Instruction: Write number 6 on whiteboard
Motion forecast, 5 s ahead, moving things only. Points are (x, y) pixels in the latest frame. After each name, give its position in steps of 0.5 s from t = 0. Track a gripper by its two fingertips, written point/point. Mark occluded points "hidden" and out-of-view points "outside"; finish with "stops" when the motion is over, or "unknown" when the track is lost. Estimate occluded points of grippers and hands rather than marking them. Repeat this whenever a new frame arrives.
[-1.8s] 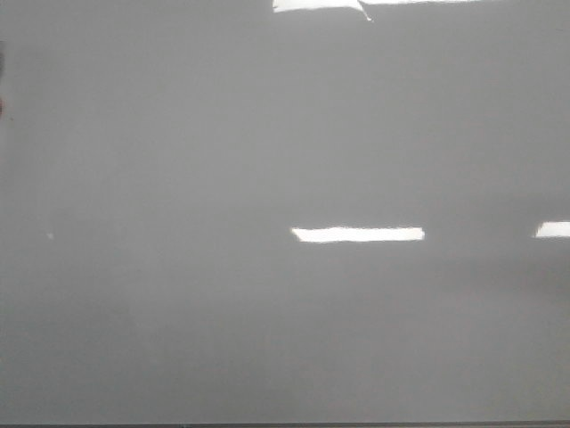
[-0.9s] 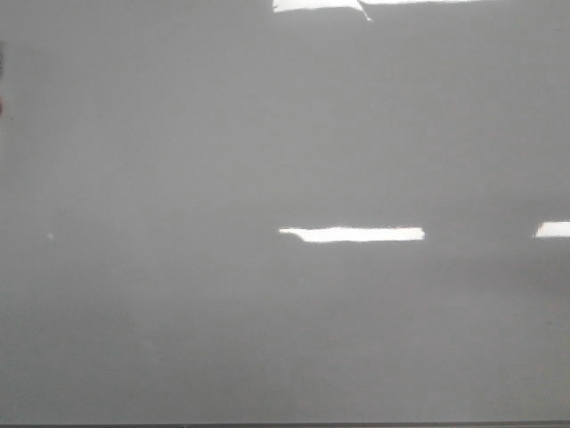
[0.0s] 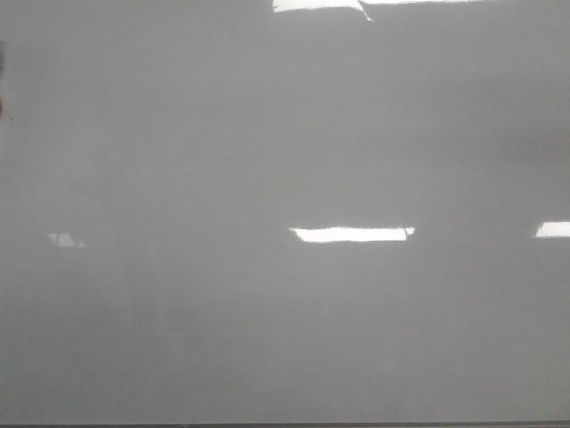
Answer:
whiteboard marker with red magnet taped on: (0, 107) (0, 107) (0, 107) (0, 107) (0, 107) hidden hidden hidden hidden (181, 98) (263, 109)
left gripper: outside outside outside outside outside (8, 119)/(2, 102) (5, 125)/(8, 93) outside outside (142, 180)/(159, 148) (211, 200)/(230, 168)

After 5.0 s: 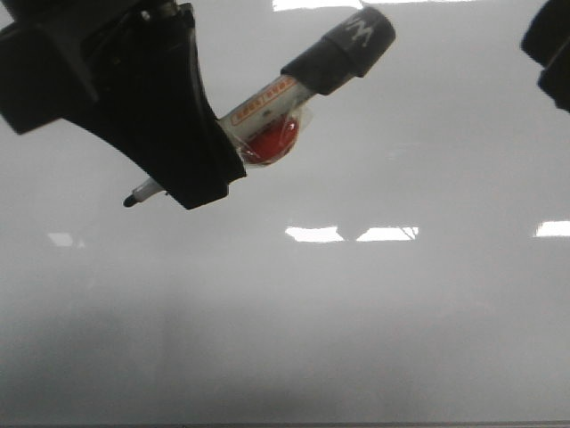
whiteboard marker with red magnet taped on: (263, 109) (280, 100) (285, 94) (291, 90) (407, 35) (478, 11) (460, 38) (425, 88) (412, 116) (418, 115) (424, 114)
left gripper: (210, 200)/(230, 168) (225, 192)/(246, 161) (231, 186)/(252, 155) (246, 184)/(266, 150) outside outside outside outside outside outside (166, 73)/(187, 22)
right gripper: (550, 96)/(529, 52) (406, 126)/(359, 94) (376, 103)/(338, 72) (358, 89)/(325, 59) outside outside (502, 49)/(492, 24) (458, 104)/(448, 81) (446, 137)/(435, 113) (475, 133)/(457, 102) (521, 125)/(492, 80)

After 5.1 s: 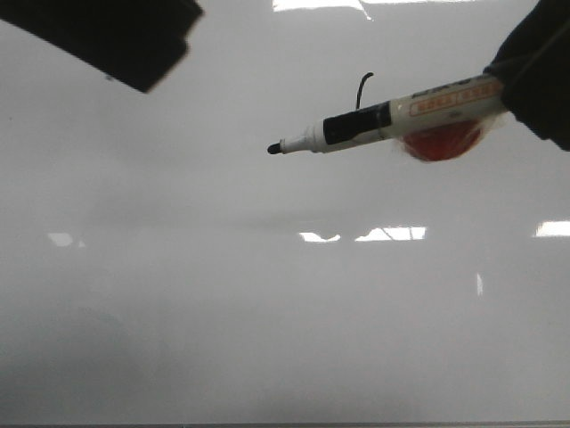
whiteboard marker with red magnet taped on: (425, 113) (424, 114) (424, 113) (423, 113) (149, 50) hidden hidden hidden hidden hidden hidden
left gripper: (166, 73)/(187, 22) (352, 187)/(380, 144) (376, 197)/(403, 157) (373, 179)/(398, 143) (109, 93)/(124, 66) outside outside outside outside outside outside

